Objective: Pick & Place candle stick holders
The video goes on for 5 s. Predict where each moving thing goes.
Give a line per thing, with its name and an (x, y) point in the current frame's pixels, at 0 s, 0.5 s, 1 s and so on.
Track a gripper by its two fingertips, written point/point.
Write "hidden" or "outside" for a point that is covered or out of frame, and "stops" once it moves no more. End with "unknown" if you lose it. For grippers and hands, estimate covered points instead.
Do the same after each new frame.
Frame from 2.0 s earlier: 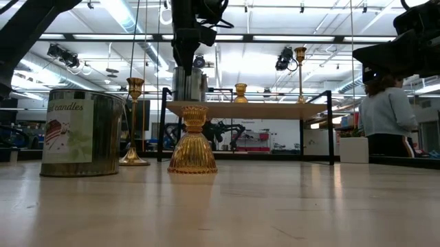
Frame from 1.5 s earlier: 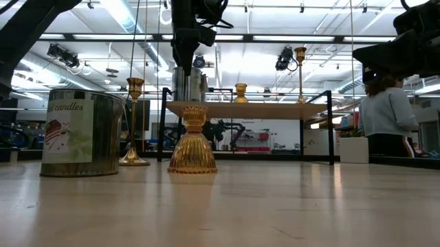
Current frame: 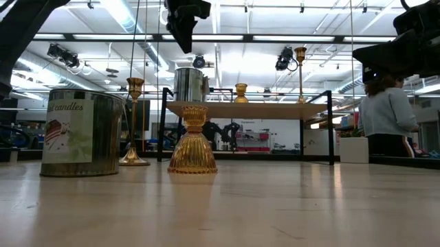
silver candle tin with label: (189, 85) (189, 85) (189, 85) (189, 85) (191, 85) (199, 86) (199, 86) (202, 87) (207, 88) (211, 88) (212, 89)
robot's left gripper: (187, 54)/(190, 53) (184, 46)/(184, 46) (181, 50)/(181, 50) (163, 77)/(163, 77) (178, 79)/(178, 79) (192, 73)/(192, 73) (182, 80)/(182, 80) (187, 83)/(187, 83) (197, 80)/(197, 80) (200, 78)/(200, 78) (224, 62)/(224, 62)

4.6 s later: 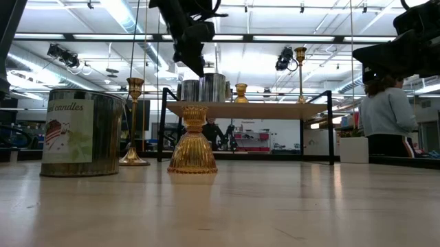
robot's left gripper: (203, 76)/(203, 76) (225, 61)/(225, 61) (222, 73)/(222, 73) (217, 77)/(217, 77) (213, 76)/(213, 76) (199, 53)/(199, 52) (180, 48)/(180, 48) (149, 41)/(148, 39) (133, 33)/(129, 30) (124, 32)/(90, 15) (119, 63)/(64, 31)

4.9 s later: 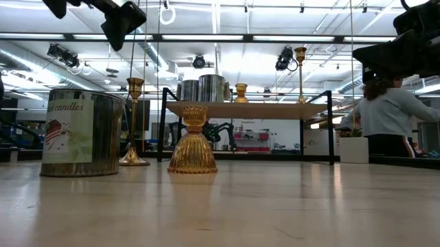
silver candle tin with label: (82, 133) (82, 133) (82, 133) (82, 133) (83, 133) (85, 134) (87, 134) (95, 106) (118, 73) (164, 32) (195, 20)
robot's left gripper: (117, 50)/(60, 17) (116, 87)/(70, 60) (110, 87)/(69, 63) (107, 91)/(70, 68) (89, 116)/(51, 100) (111, 120)/(81, 106) (105, 128)/(78, 117) (108, 115)/(87, 95) (127, 76)/(113, 33) (166, 35)/outside (194, 29)/outside

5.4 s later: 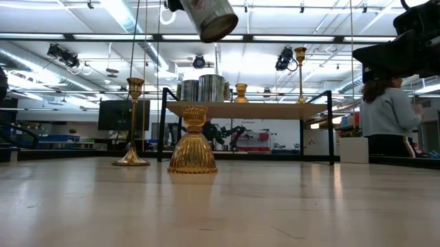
silver candle tin with label: (209, 12) (200, 26) (193, 42) (191, 64) (189, 71) (186, 78) (185, 82) stops
robot's left gripper: (206, 15)/outside (201, 25)/(206, 5) (192, 43)/(196, 31) (192, 66)/(198, 59) (188, 76)/(194, 70) (184, 77)/(190, 72) (185, 82)/(192, 77) stops

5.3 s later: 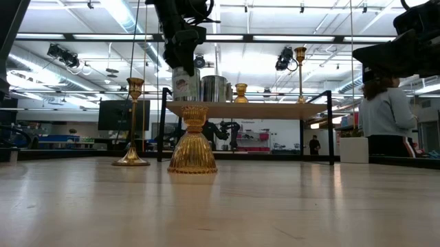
robot's left gripper: (185, 80)/(192, 75) (185, 73)/(193, 68) (190, 59)/(196, 52) (196, 54)/(198, 44) (185, 72)/(186, 69) (187, 73)/(188, 72) (187, 74)/(188, 73) (187, 74)/(187, 74) (199, 61)/(199, 60) (224, 45)/(224, 45) (229, 41)/(229, 40)

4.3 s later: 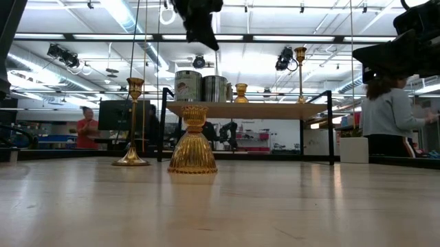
robot's left gripper: (218, 49)/(218, 49) (229, 40)/(229, 40) (219, 45)/(219, 45) (204, 44)/(204, 44) (194, 29)/(194, 29) (159, 42)/(159, 41) (132, 61)/(132, 60) (124, 77)/(123, 74) (125, 77)/(124, 73) (128, 77)/(127, 74) (135, 75)/(135, 73)
robot's right gripper: (355, 54)/(354, 55) (355, 54)/(354, 55) (355, 54)/(354, 55) (355, 54)/(354, 55) (355, 54)/(354, 55) (355, 54)/(354, 55) (355, 54)/(354, 55) (355, 54)/(354, 55) (355, 54)/(354, 55) (357, 31)/(355, 32) (347, 29)/(347, 31)

